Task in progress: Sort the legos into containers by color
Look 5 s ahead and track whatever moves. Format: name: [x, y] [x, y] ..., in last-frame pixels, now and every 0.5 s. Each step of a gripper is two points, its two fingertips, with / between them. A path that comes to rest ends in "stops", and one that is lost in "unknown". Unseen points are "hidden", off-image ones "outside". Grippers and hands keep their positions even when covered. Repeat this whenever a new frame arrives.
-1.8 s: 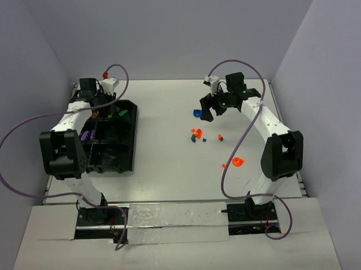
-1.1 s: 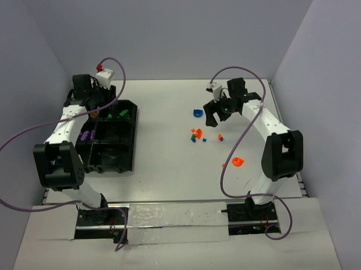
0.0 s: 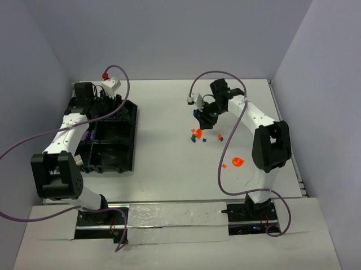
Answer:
orange round lego piece: [198, 133] [198, 133] [198, 134] [198, 134] [198, 137] [193, 134] [178, 127] [173, 133] [172, 134] [170, 134] [168, 133]
small green lego brick: [193, 138] [193, 138] [193, 138] [192, 138] [192, 139] [186, 134] [172, 125] [167, 130] [166, 132] [164, 132] [161, 132]
small blue lego brick: [194, 141] [194, 141] [194, 141] [193, 140] [191, 140] [185, 134] [170, 125] [164, 130] [163, 132] [162, 132] [159, 132]
robot's left gripper: [121, 107]/[127, 110] [124, 108]/[130, 112] [124, 109]/[130, 114] [123, 110]/[129, 114] [123, 110]/[129, 114] [136, 113]/[141, 118] [147, 119]/[150, 129] [156, 123]/[157, 134] [159, 123]/[159, 135] [161, 125]/[160, 135] [161, 127]/[161, 134]
robot's right gripper: [201, 129]/[203, 123] [203, 134]/[200, 127] [203, 134]/[199, 128] [199, 135]/[195, 128] [197, 136]/[196, 135] [195, 132]/[195, 132] [178, 126]/[178, 126] [173, 130]/[173, 130] [172, 132]/[172, 132] [169, 131]/[169, 131] [167, 131]/[167, 131]

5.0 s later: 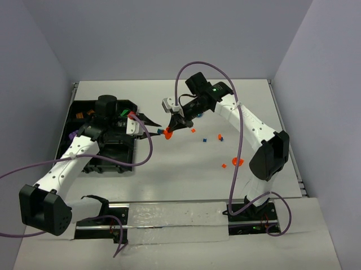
orange round lego piece: [168, 133] [168, 133] [183, 140] [194, 145] [197, 144] [197, 140] stops
small green lego brick: [161, 132] [161, 130] [159, 131] [158, 130] [157, 130] [157, 130] [158, 130] [158, 128] [159, 126] [158, 125] [151, 122]
small blue lego brick: [159, 132] [159, 130] [157, 131] [157, 130] [157, 130] [156, 130] [156, 130] [157, 127] [157, 125] [157, 123] [159, 123]
robot's left gripper: [161, 127]/[161, 134] [162, 129]/[161, 132] [159, 130]/[159, 133] [157, 128]/[157, 131] [156, 129]/[156, 132] [156, 129]/[156, 131] [156, 129]/[157, 131] [157, 126]/[157, 129] stops
robot's right gripper: [167, 131]/[167, 131] [167, 131]/[167, 131] [181, 135]/[181, 135] [197, 147]/[197, 147] [199, 147]/[200, 143] [180, 124]/[182, 115] [162, 121]/[161, 109] [161, 128]/[159, 119] [158, 129]/[157, 120] [157, 127]/[156, 122] [156, 124]/[156, 122]

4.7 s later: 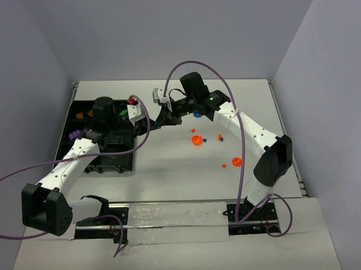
small green lego brick: [157, 124] [146, 120] hidden hidden hidden hidden hidden hidden hidden hidden hidden
small blue lego brick: [156, 123] [161, 122] hidden hidden hidden hidden hidden hidden [168, 107] [167, 107] hidden
robot's left gripper: [158, 124]/[158, 126] [146, 119]/[147, 121] [119, 99]/[121, 100] [114, 106]/[118, 107] [117, 103]/[124, 108] [152, 100]/[156, 109] [163, 100]/[166, 110] [166, 99]/[170, 109] [167, 101]/[170, 108] [168, 105]/[169, 107] [137, 109]/[138, 110]
robot's right gripper: [156, 125]/[156, 122] [161, 123]/[161, 121] [174, 115]/[175, 113] [180, 111]/[181, 109] [174, 107]/[175, 106] [170, 102]/[171, 102] [170, 101]/[170, 101] [168, 104]/[168, 104] [167, 105]/[167, 106] [166, 105]/[167, 106] [177, 98]/[182, 98]

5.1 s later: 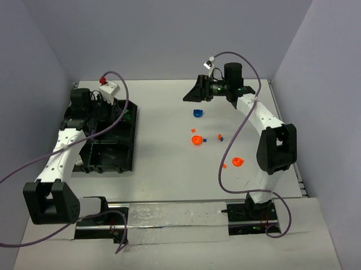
blue arch lego piece: [197, 113] [197, 113] [197, 113] [197, 113] [197, 113] [197, 113] [197, 113] [197, 112] [191, 105] [173, 103] [163, 110]
robot's left gripper: [122, 110]/[124, 111] [110, 127]/[115, 128] [111, 126]/[114, 127] [110, 116]/[116, 117] [109, 109]/[115, 110] [108, 106]/[114, 108] [108, 107]/[114, 108] [107, 106]/[114, 108] [117, 103]/[126, 107] [147, 105]/[152, 115] [154, 106]/[158, 115]
robot's right gripper: [183, 99]/[190, 98] [187, 103]/[196, 101] [188, 104]/[197, 101] [197, 105]/[205, 104] [202, 109]/[207, 114] [201, 109]/[205, 115] [198, 109]/[201, 114] [198, 112]/[199, 113] [197, 102]/[197, 103] [172, 102]/[172, 103] [165, 108]/[165, 108]

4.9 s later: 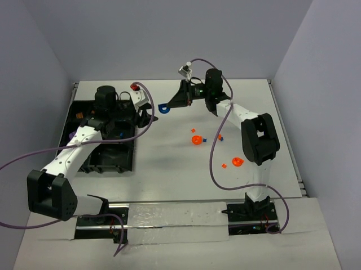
blue arch lego piece: [164, 109] [163, 116] [164, 115] [155, 114] [147, 112] [133, 111] [119, 128] [115, 133] [113, 136] stops
robot's left gripper: [154, 107]/[158, 117] [155, 103]/[158, 112] [160, 106]/[162, 114] [162, 108]/[163, 112] [162, 109]/[163, 112] [130, 110]/[132, 111] [112, 126]/[114, 126] [110, 130]/[113, 131] [109, 128]/[118, 130] [114, 116]/[124, 119] [118, 122]/[128, 125]
robot's right gripper: [166, 106]/[166, 107] [165, 114]/[165, 114] [164, 112]/[164, 113] [164, 111]/[164, 111] [164, 110]/[164, 111] [186, 97]/[197, 95] [216, 104]/[231, 101] [218, 121]/[234, 118] [217, 125]/[228, 121] [203, 140]/[208, 137] [204, 144]/[210, 140]

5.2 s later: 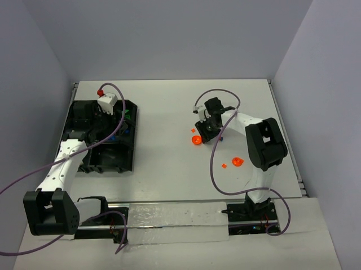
small blue square lego: hidden hidden hidden hidden [179, 111] [170, 120] [167, 123] [164, 127] [164, 127] hidden hidden
robot's left gripper: [117, 122]/[127, 125] [116, 122]/[127, 126] [117, 122]/[128, 126] [129, 121]/[138, 127] [149, 118]/[155, 128] [158, 115]/[164, 126] [163, 120]/[168, 133] [165, 124]/[166, 128] [157, 126]/[158, 129] [119, 125]/[122, 126] [108, 126]/[118, 127]
robot's right gripper: [203, 143]/[209, 139] [202, 141]/[207, 138] [202, 142]/[204, 140] [189, 124]/[191, 124] [177, 108]/[177, 111] [168, 117]/[168, 119] [164, 122]/[164, 125] [163, 124]/[162, 127] [166, 118]/[164, 128] [183, 110]/[192, 113] [188, 119]/[199, 119]

